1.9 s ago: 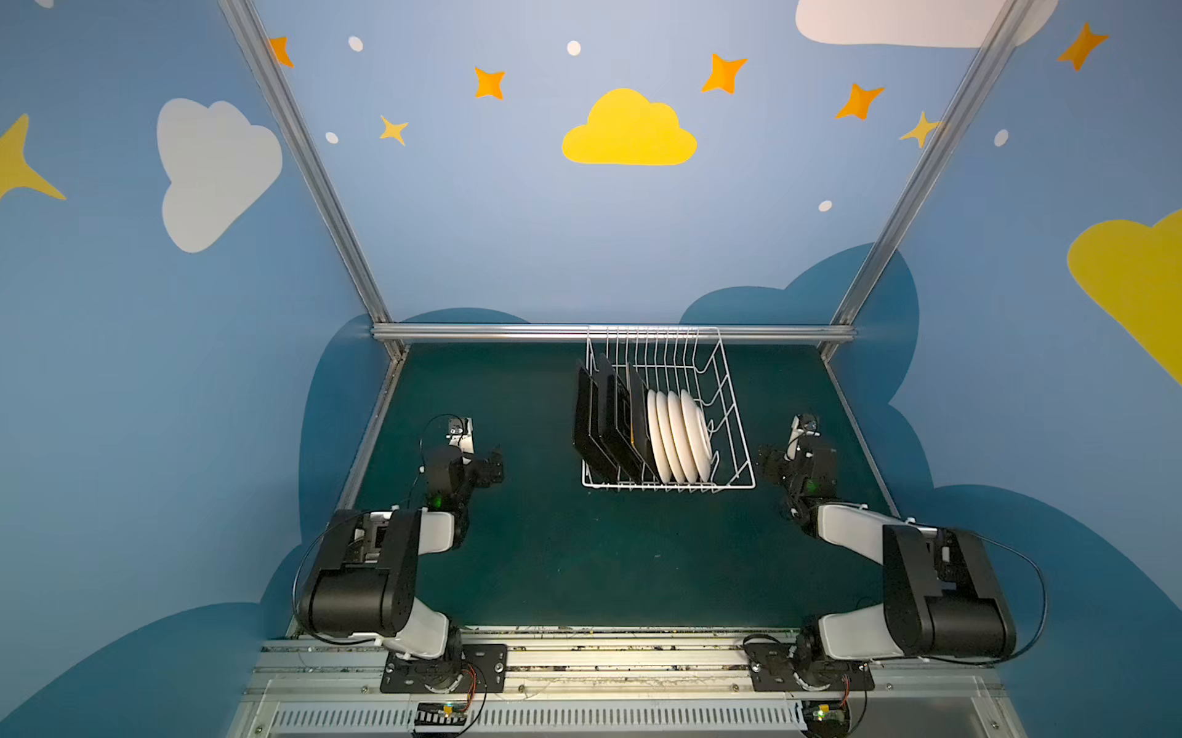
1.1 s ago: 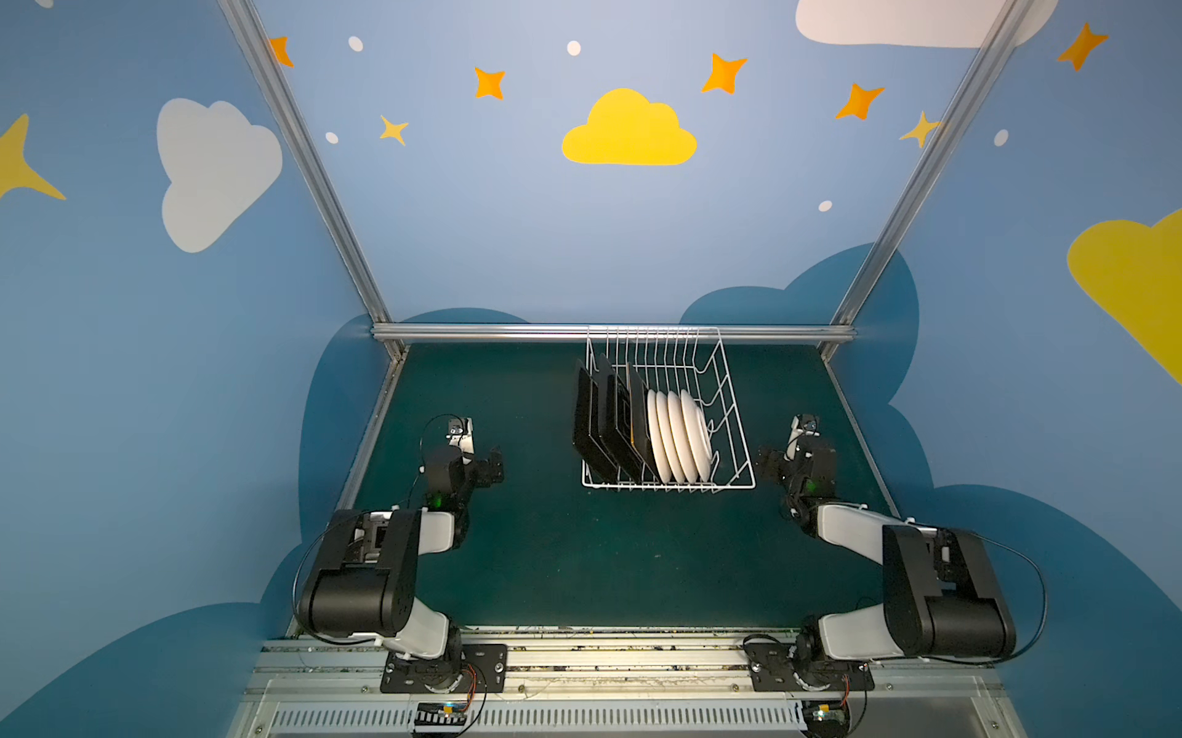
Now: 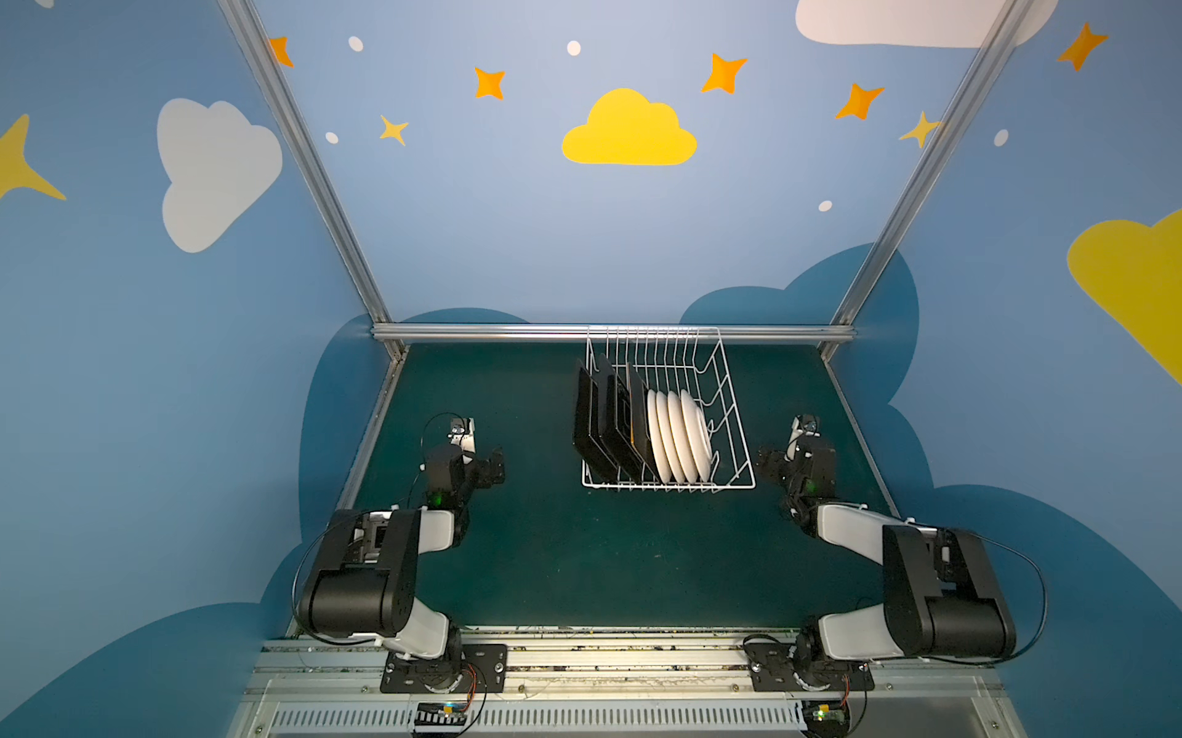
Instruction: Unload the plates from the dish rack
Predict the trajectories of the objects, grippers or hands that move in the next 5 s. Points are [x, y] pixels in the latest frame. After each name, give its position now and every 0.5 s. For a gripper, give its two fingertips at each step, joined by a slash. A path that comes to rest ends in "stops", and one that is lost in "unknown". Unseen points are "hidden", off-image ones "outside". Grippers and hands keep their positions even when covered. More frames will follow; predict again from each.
left gripper: [500, 446]/[500, 478] [500, 426]/[500, 461] [502, 391]/[500, 430] [528, 371]/[523, 397] [560, 371]/[556, 387] [584, 384]/[578, 399] [584, 393]/[571, 408] [588, 394]/[572, 411] [593, 394]/[576, 411] [595, 394]/[581, 411] [593, 399]/[585, 408]
right gripper: [761, 448]/[761, 469] [761, 441]/[761, 469] [772, 417]/[770, 448] [766, 400]/[763, 434] [746, 395]/[748, 428] [728, 411]/[735, 437] stops

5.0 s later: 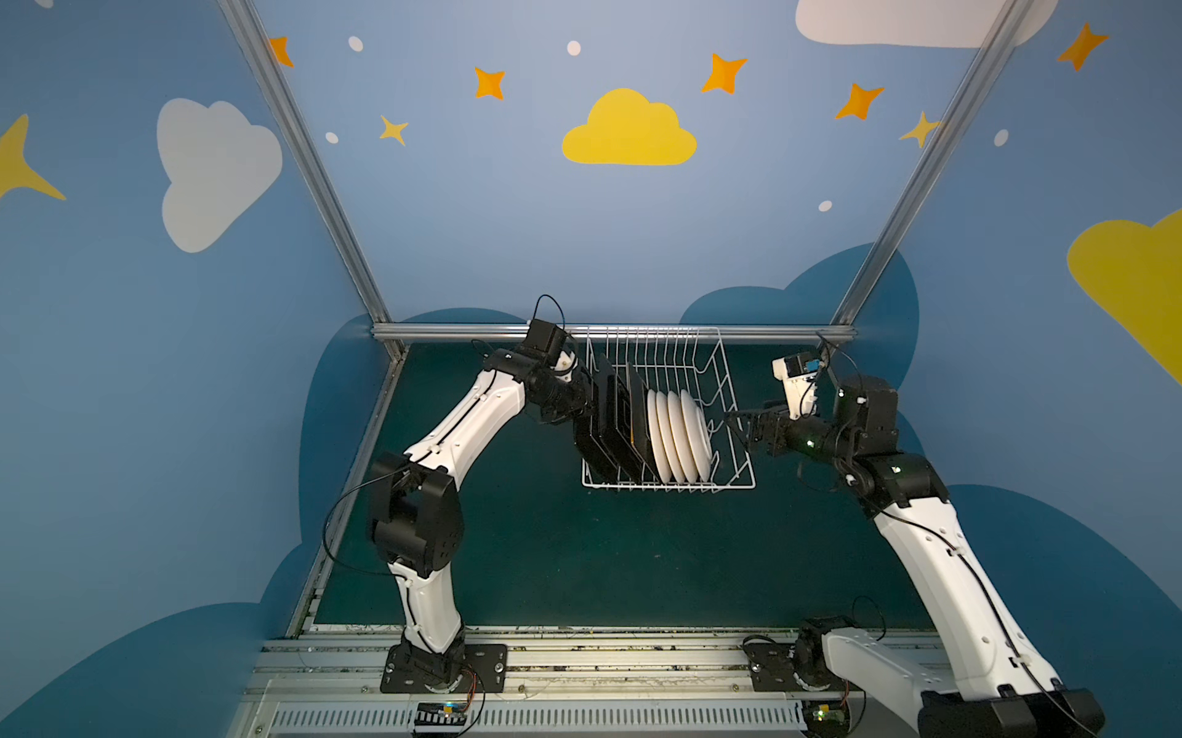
square floral plate: [595, 426] [596, 425] [596, 424] [591, 419] [583, 411] [570, 398] [560, 373] [559, 362] [578, 362] [594, 367] [603, 375]
left gripper: [593, 399]/[585, 408] [594, 399]/[588, 407] [594, 398]/[588, 405] [589, 393]/[583, 401] [577, 386]/[571, 393] [561, 379]/[555, 387] [551, 372]/[545, 377] [554, 376]/[549, 375] [570, 381]/[565, 375] [580, 388]/[577, 380] [584, 398]/[581, 390]
right gripper: [722, 411]/[730, 439] [721, 413]/[728, 439] [720, 413]/[728, 439] [720, 413]/[728, 439] [720, 413]/[728, 439] [720, 411]/[728, 436] [719, 401]/[727, 428] [715, 384]/[723, 410] [697, 363]/[706, 388] [676, 358]/[686, 382] [659, 366]/[669, 387]

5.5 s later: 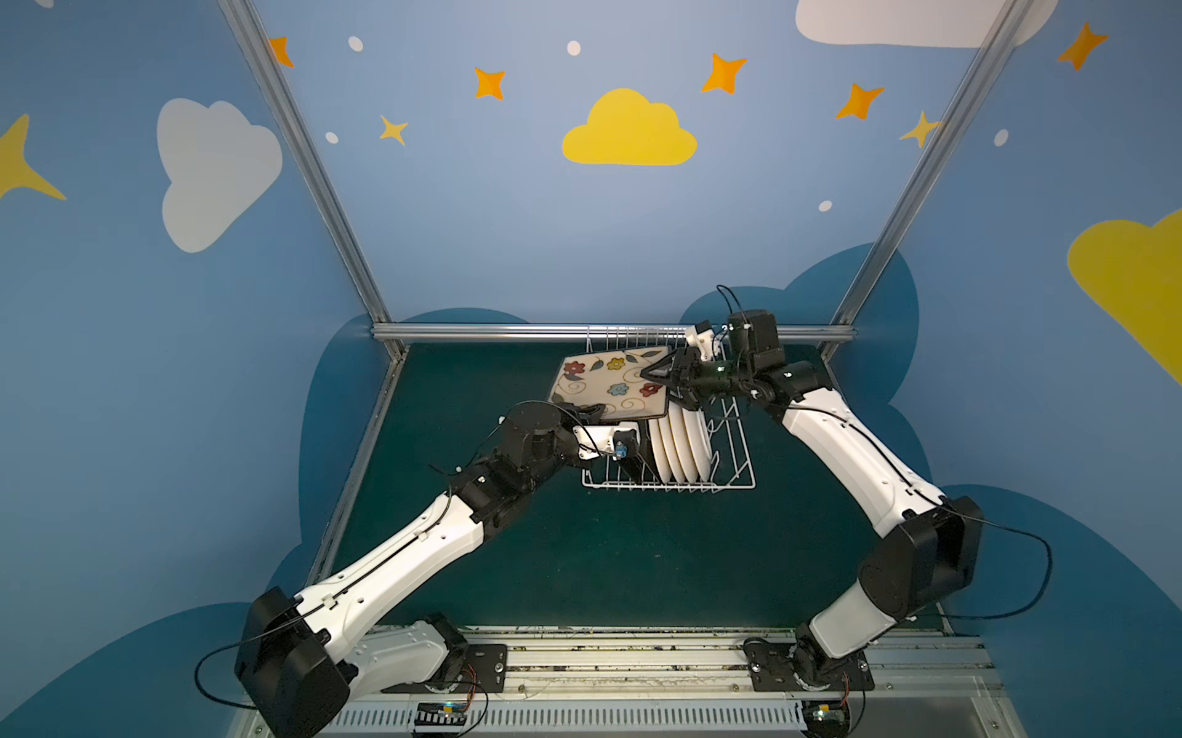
square floral plate: [611, 384] [608, 385] [606, 383] [613, 369] [636, 350] [647, 353] [650, 357] [642, 360] [634, 362] [630, 362] [625, 362]
left gripper: [587, 408]/[585, 400] [584, 410]/[582, 402] [584, 411]/[584, 385] [587, 412]/[581, 365] [580, 428]/[547, 369] [554, 398]/[547, 362] [574, 376]/[575, 355] [596, 368]/[600, 354] [603, 366]/[608, 357] [602, 368]/[607, 362] [599, 371]/[603, 365]
right gripper: [641, 373]/[652, 393] [638, 378]/[647, 389] [636, 377]/[643, 383] [643, 362]/[649, 368] [667, 347]/[672, 352] [679, 349]/[682, 355] [680, 351]/[683, 356] [672, 352]/[676, 357] [665, 352]/[669, 357] stops

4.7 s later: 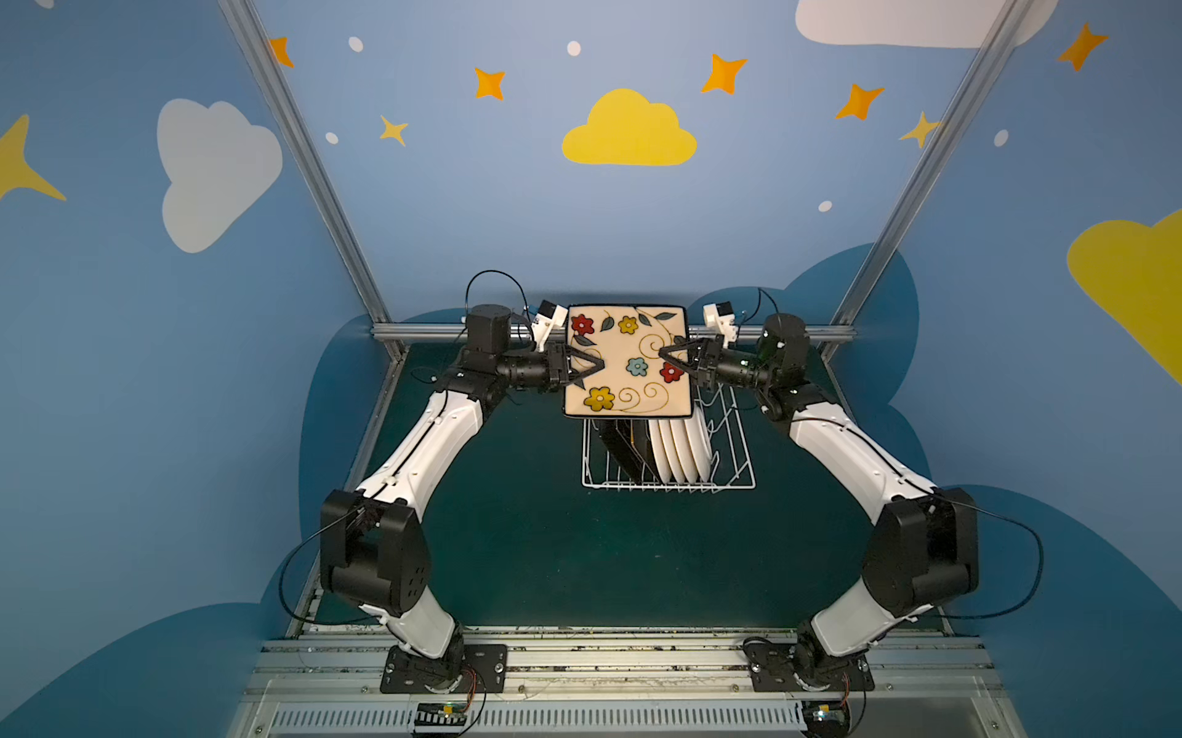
square floral plate: [628, 362] [624, 362] [621, 364] [617, 367] [589, 342] [542, 352] [513, 376] [504, 397] [497, 413] stops
left gripper: [602, 369]/[606, 363] [598, 371]/[601, 365] [594, 373]/[598, 367] [591, 376]/[595, 371] [563, 353]/[567, 347] [518, 363]/[522, 358] [492, 384]/[496, 379] [485, 400]/[488, 395] [479, 413]/[483, 407] stops
right gripper: [658, 351]/[661, 356] [655, 351]/[659, 358] [652, 349]/[659, 364] [648, 347]/[659, 371] [662, 350]/[672, 372] [668, 374]/[677, 393] [660, 399]/[670, 417] [646, 417]/[658, 437] [635, 431]/[648, 452] stops

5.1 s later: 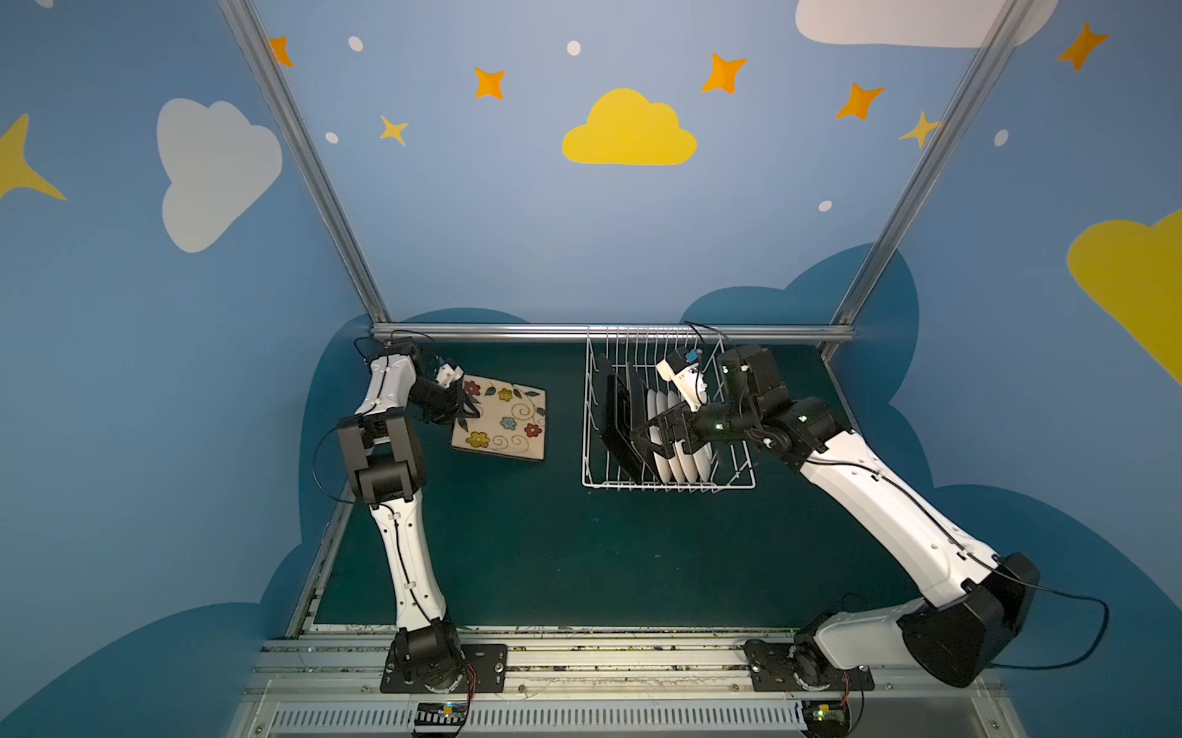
left gripper: [475, 413]/[478, 408] [470, 419]/[475, 411] [466, 423]/[476, 411] [477, 402]/[484, 386] [509, 388]/[509, 370] [549, 400]/[554, 384] [581, 407]/[587, 391] [604, 411]/[612, 396] [608, 412]/[621, 396] stops
right gripper: [635, 426]/[648, 446] [635, 425]/[648, 445] [635, 424]/[648, 445] [640, 424]/[652, 445] [651, 427]/[662, 448] [668, 432]/[679, 455] [679, 431]/[690, 456] [681, 429]/[692, 455] stops

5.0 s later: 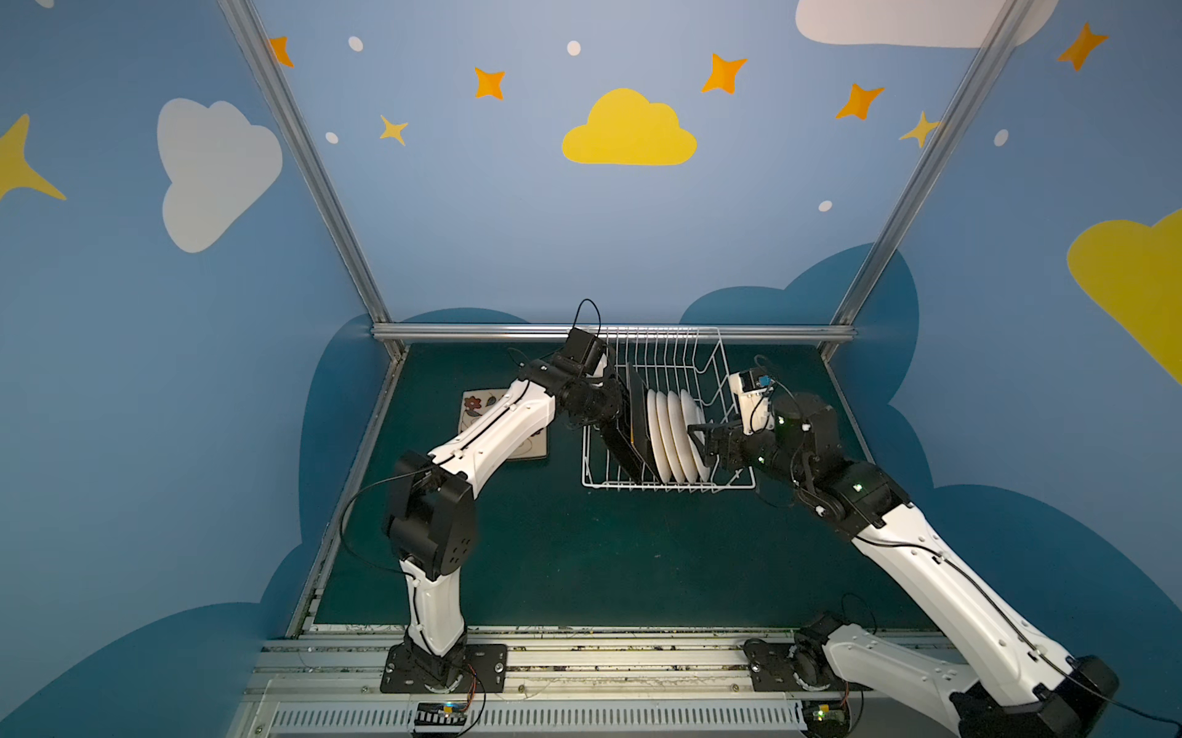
square floral plate: [621, 428] [622, 426] [624, 426] [623, 424] [621, 421] [616, 413] [601, 404] [587, 390] [588, 363] [593, 374] [614, 391]
left gripper: [613, 411]/[626, 397] [617, 408]/[624, 400] [619, 406]/[624, 400] [618, 403]/[623, 398] [617, 401]/[623, 395] [612, 396]/[618, 390] [599, 391]/[605, 386] [586, 385]/[590, 380] [582, 379]/[576, 377] [584, 395]/[579, 389] [594, 413]/[591, 405]
right gripper: [687, 426]/[698, 452] [691, 424]/[700, 450] [691, 424]/[700, 450] [691, 424]/[700, 450] [691, 424]/[700, 450] [691, 424]/[700, 450] [689, 423]/[699, 449] [687, 421]/[698, 447] [690, 410]/[699, 435] [692, 385]/[701, 410] [680, 370]/[689, 396]

